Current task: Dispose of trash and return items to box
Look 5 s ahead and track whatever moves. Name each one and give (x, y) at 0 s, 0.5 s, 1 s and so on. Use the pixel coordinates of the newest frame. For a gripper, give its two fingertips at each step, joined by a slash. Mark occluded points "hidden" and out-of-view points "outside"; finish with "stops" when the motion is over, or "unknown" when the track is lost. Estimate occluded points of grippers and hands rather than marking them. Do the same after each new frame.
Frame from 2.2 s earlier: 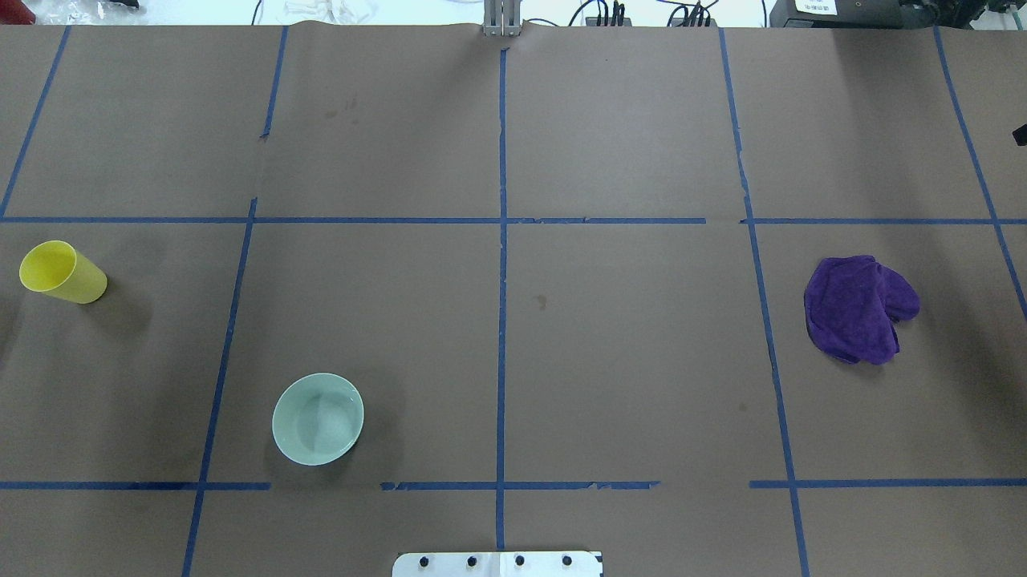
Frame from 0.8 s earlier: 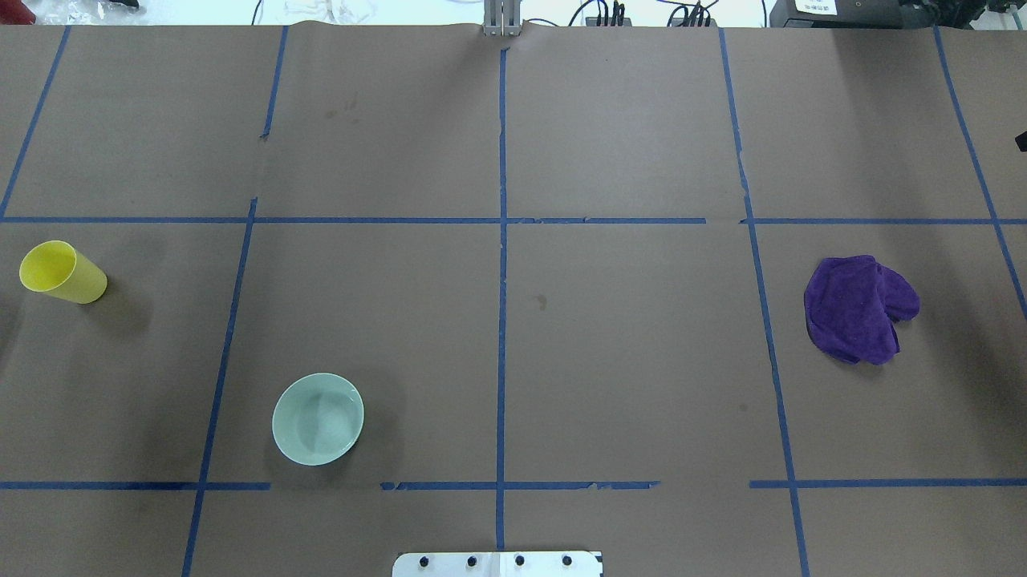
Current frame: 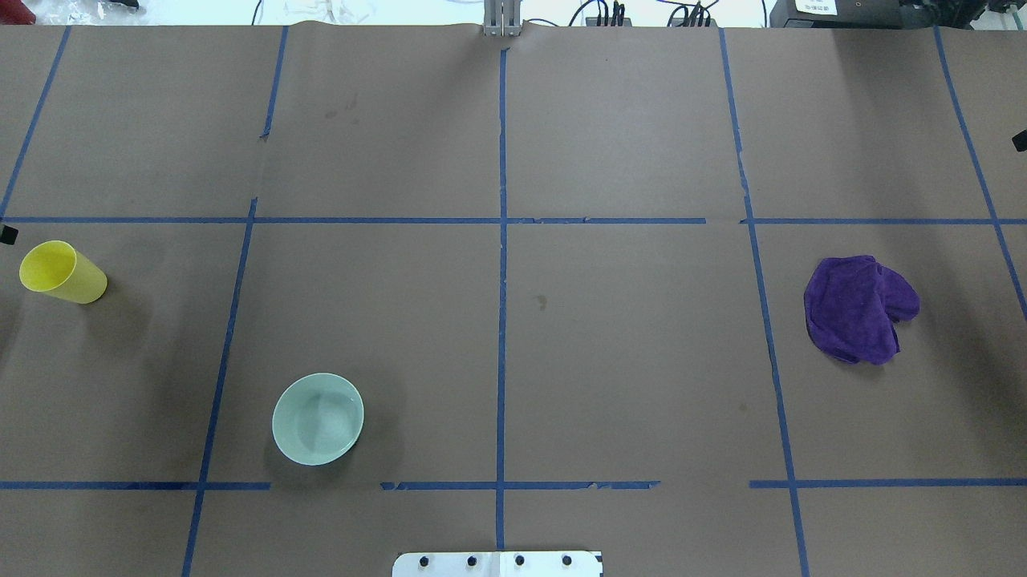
yellow cup: (63, 272) (63, 272) (63, 272) (64, 272) (65, 252) (37, 226) hidden hidden hidden hidden hidden
robot's left gripper: outside/(12, 238) outside/(52, 255) (11, 263)/(65, 271) (26, 273)/(68, 281) (58, 268)/(60, 268) (22, 215)/(24, 215) outside outside outside outside outside
robot's right gripper: (1021, 142)/outside (1018, 143)/outside (1018, 143)/outside (1017, 142)/outside (1012, 140)/outside (1005, 138)/outside (943, 178)/(998, 179) (917, 200)/(973, 203) (909, 210)/(966, 212) (906, 217)/(963, 219) (899, 245)/(956, 247)

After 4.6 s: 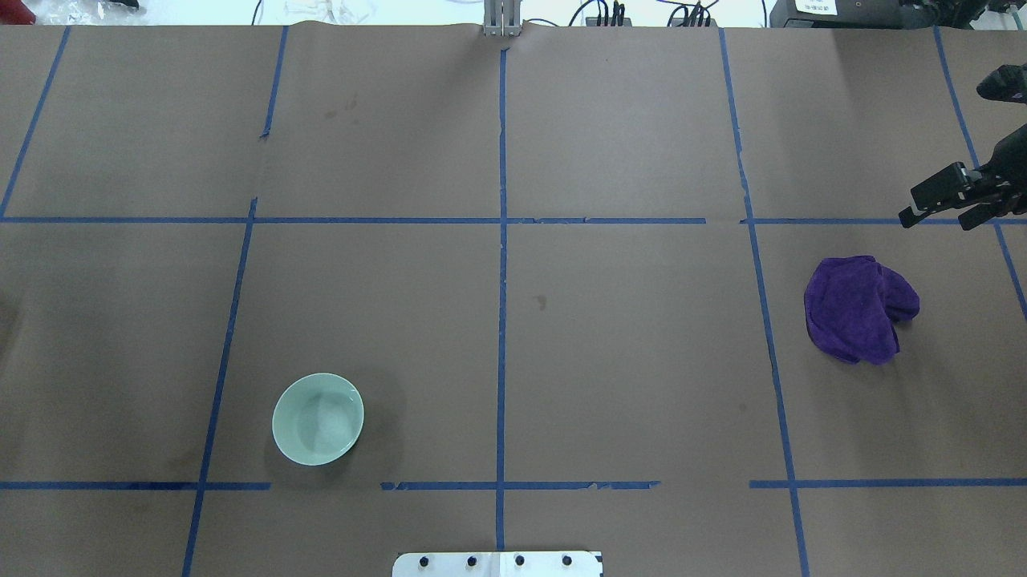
purple cloth: (858, 308) (858, 308) (858, 308) (858, 308) (859, 310) (884, 257) (977, 163) (1013, 147) hidden hidden hidden
robot's left gripper: outside outside outside outside outside/(31, 236) (120, 296)/(169, 297) (226, 356)/(282, 346) (252, 397)/(309, 386) (255, 425)/(313, 417) (274, 423)/(312, 418) (297, 418)/(299, 418)
robot's right gripper: (905, 220)/(961, 222) (897, 256)/(954, 258) (866, 283)/(923, 280) (841, 287)/(899, 284) (858, 300)/(887, 300) (886, 260)/(889, 260) (1009, 147)/(1012, 147) outside outside outside outside

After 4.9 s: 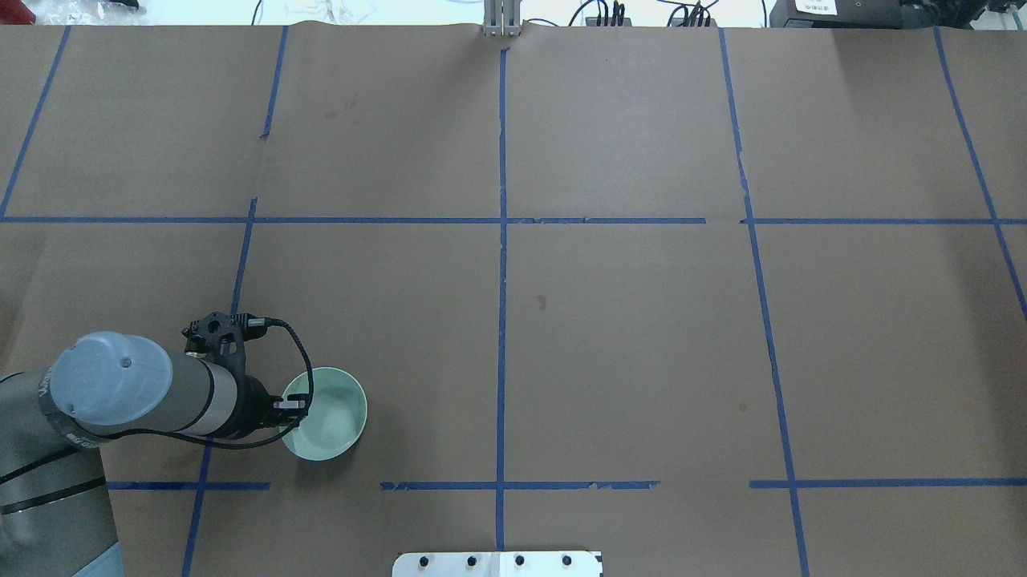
pale green bowl: (323, 414) (329, 402) (317, 370) (179, 277) (42, 185) hidden hidden hidden hidden hidden hidden
robot's left gripper: (292, 419)/(302, 418) (302, 412)/(304, 412) (297, 382)/(299, 382) (224, 284)/(227, 284) (12, 174)/(15, 175) outside outside outside outside outside outside

